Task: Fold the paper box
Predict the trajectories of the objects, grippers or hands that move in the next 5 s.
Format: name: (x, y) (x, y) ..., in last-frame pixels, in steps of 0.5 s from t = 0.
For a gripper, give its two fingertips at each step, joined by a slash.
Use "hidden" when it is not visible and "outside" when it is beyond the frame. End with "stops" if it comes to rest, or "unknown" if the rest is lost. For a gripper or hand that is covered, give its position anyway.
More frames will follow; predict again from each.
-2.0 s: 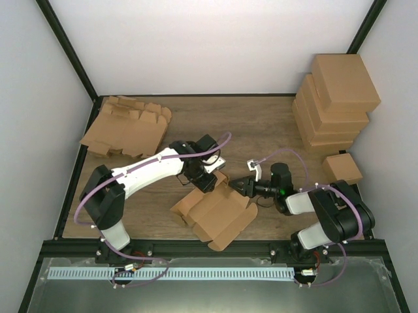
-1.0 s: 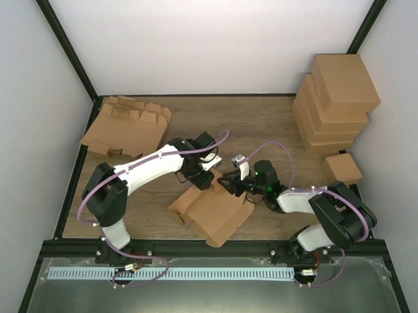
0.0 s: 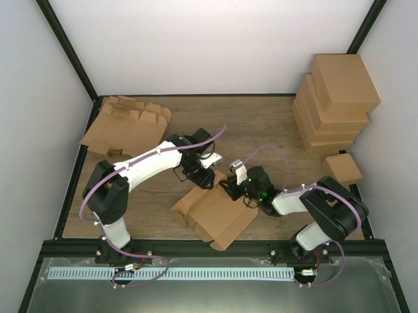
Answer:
robot's left gripper: (204, 182)/(212, 188) (203, 180)/(211, 185) (206, 181)/(213, 186) (206, 181)/(213, 186) (206, 182)/(213, 187) (203, 166)/(220, 177) (200, 158)/(215, 163) (212, 169)/(221, 171) (217, 176)/(224, 179) (221, 179)/(227, 183) (221, 180)/(228, 184)
robot's right gripper: (219, 182)/(223, 180) (220, 178)/(221, 177) (221, 178)/(224, 177) (221, 178)/(227, 176) (225, 179)/(229, 177) (230, 176)/(230, 176) (226, 177)/(227, 176) (222, 178)/(223, 178) (220, 182)/(222, 181) (222, 187)/(228, 184) (226, 192)/(233, 188)

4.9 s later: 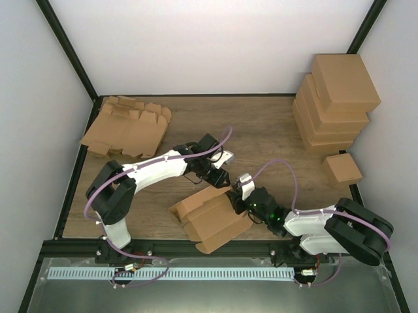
brown cardboard folding box: (212, 217) (212, 212) (212, 207) (215, 195) (222, 178) (227, 164) (232, 158) (234, 157) (231, 158) (213, 153) (209, 158)
robot's left gripper: (222, 180)/(228, 184) (221, 180)/(229, 185) (212, 160)/(228, 167) (176, 133)/(200, 141) (153, 141)/(173, 139) (186, 160)/(202, 162) (202, 160)/(214, 162) (201, 158)/(216, 162) (209, 158)/(210, 159) (198, 148)/(199, 149) (196, 156)/(197, 156)
robot's right gripper: (226, 191)/(232, 187) (226, 194)/(230, 191) (227, 188)/(228, 187) (237, 171)/(238, 171) (251, 167)/(252, 167) (249, 161)/(249, 161) (256, 157)/(257, 157) (257, 158)/(257, 158) (258, 160)/(258, 160) (233, 172)/(244, 179) (228, 155)/(241, 152)

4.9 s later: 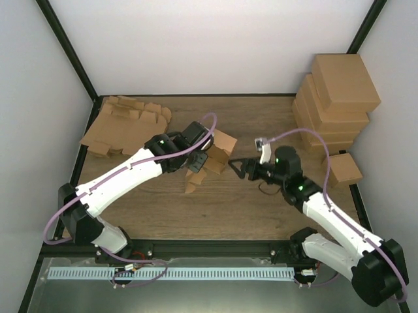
brown cardboard folding box: (208, 156) (212, 167) (212, 168) (212, 170) (214, 172) (215, 173) (216, 175) (215, 176) (209, 176) stops
robot's left gripper: (196, 155)/(196, 155) (199, 159)/(199, 160) (200, 160)/(201, 160) (201, 160)/(202, 160) (204, 161)/(205, 161) (205, 161)/(206, 162) (207, 161)/(208, 161) (215, 152)/(216, 152) (214, 149)/(219, 151) (190, 133)/(205, 139) (165, 157)/(184, 158)
robot's right gripper: (229, 162)/(242, 160) (226, 136)/(238, 134) (222, 146)/(227, 142) (219, 152)/(226, 148) (220, 158)/(230, 152) (219, 162)/(232, 153) (223, 162)/(236, 153) (230, 160)/(239, 154) (231, 166)/(235, 163) (233, 171)/(236, 170) (232, 182)/(236, 181)

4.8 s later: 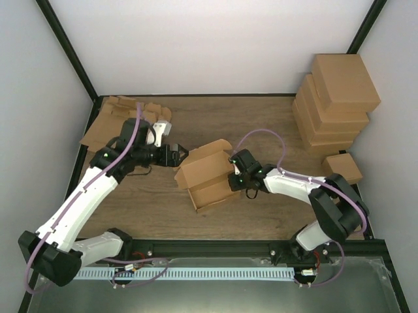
robot's left gripper: (169, 151)/(188, 153) (163, 156)/(183, 157) (163, 156)/(184, 157) (157, 158)/(180, 158) (159, 178)/(177, 176) (168, 181)/(178, 179) (174, 182)/(176, 181) (164, 172)/(174, 170) (167, 174)/(173, 173) (171, 174)/(172, 174) (174, 167)/(174, 167)
robot's right gripper: (231, 181)/(234, 180) (233, 181)/(234, 181) (228, 183)/(236, 180) (225, 172)/(236, 169) (223, 159)/(235, 156) (222, 154)/(225, 152) (224, 153)/(224, 153) (224, 152)/(225, 152) (224, 153)/(226, 152) stops

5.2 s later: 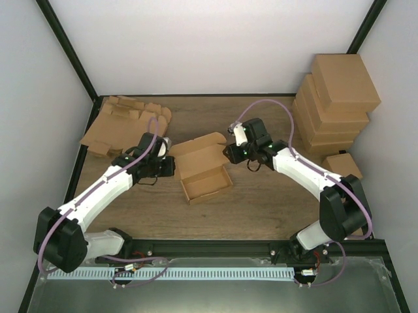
brown cardboard folding box: (202, 167) (202, 171) (203, 170) (204, 158) (206, 152) (209, 151) (210, 150) (210, 152) (212, 151) (213, 157) (214, 160)
robot's left gripper: (174, 167)/(175, 167) (174, 168)/(175, 168) (175, 168)/(176, 168) (179, 154)/(179, 154) (184, 145)/(184, 145) (187, 144)/(187, 144) (188, 147)/(189, 146) (189, 150)/(190, 150) (190, 149)/(191, 148) (191, 148)/(192, 148) (192, 158)/(193, 157)
robot's right gripper: (224, 152)/(232, 149) (222, 151)/(229, 148) (226, 153)/(226, 153) (226, 142)/(226, 142) (229, 140)/(229, 140) (230, 138)/(230, 138) (230, 140)/(230, 140) (231, 143)/(231, 143) (233, 145)/(233, 145) (235, 147)/(235, 147) (234, 151)/(234, 151)

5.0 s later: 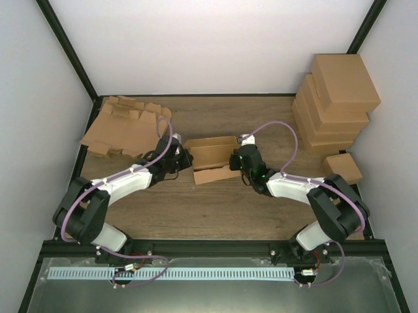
brown cardboard folding box: (214, 160) (213, 163) (214, 164) (214, 163) (212, 162) (214, 163) (213, 164) (215, 167) (217, 170) (219, 172) (220, 172)
robot's left gripper: (192, 158)/(193, 157) (186, 165)/(197, 161) (192, 169)/(200, 165) (194, 173)/(202, 169) (181, 175)/(200, 169) (175, 146)/(196, 147) (198, 147)/(209, 152) (204, 151)/(207, 152) (207, 155)/(209, 156) stops
robot's right gripper: (234, 151)/(234, 151) (232, 151)/(232, 151) (232, 150)/(232, 150) (232, 151)/(232, 151) (232, 151)/(232, 151) (231, 152)/(231, 152) (229, 152)/(230, 152) (228, 153)/(230, 152) (223, 151)/(234, 147) (228, 156)/(242, 153) (237, 187)/(240, 187)

